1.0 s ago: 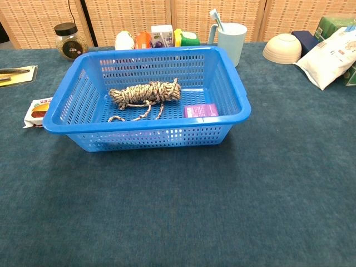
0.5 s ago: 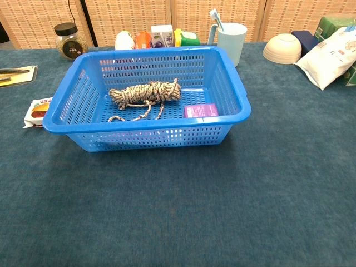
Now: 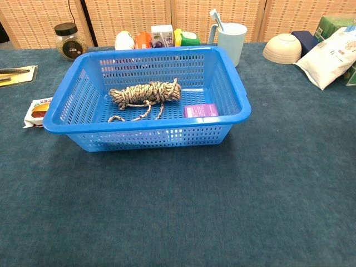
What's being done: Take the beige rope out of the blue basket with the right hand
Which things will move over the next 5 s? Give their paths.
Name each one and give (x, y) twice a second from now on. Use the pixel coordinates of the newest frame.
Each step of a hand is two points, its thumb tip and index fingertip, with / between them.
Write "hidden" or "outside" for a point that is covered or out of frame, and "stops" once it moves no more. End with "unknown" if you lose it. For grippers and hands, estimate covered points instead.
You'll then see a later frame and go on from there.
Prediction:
beige rope bundle: (145, 95) (145, 95) (145, 95) (145, 95) (145, 95) (145, 95) (150, 96) (154, 94) (154, 74) (168, 37) (213, 46)
right robot hand: outside (244, 50)/(225, 0) (182, 72)/(151, 14) (164, 92)/(141, 55) (161, 103)/(145, 71) (159, 111)/(145, 83) (163, 109)/(151, 86) (162, 99)/(154, 85) (162, 77)/(155, 64) (169, 37)/(163, 22) outside

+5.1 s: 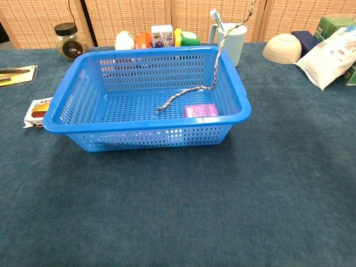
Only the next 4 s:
beige rope bundle: (222, 47) (322, 22) (334, 47) (305, 72) (314, 77) (326, 40) (312, 86) (309, 102) (308, 105)
right robot hand: outside (334, 22)/(333, 8) outside outside outside (350, 39)/(347, 26) (323, 85)/(316, 72) (342, 73)/(319, 53) outside

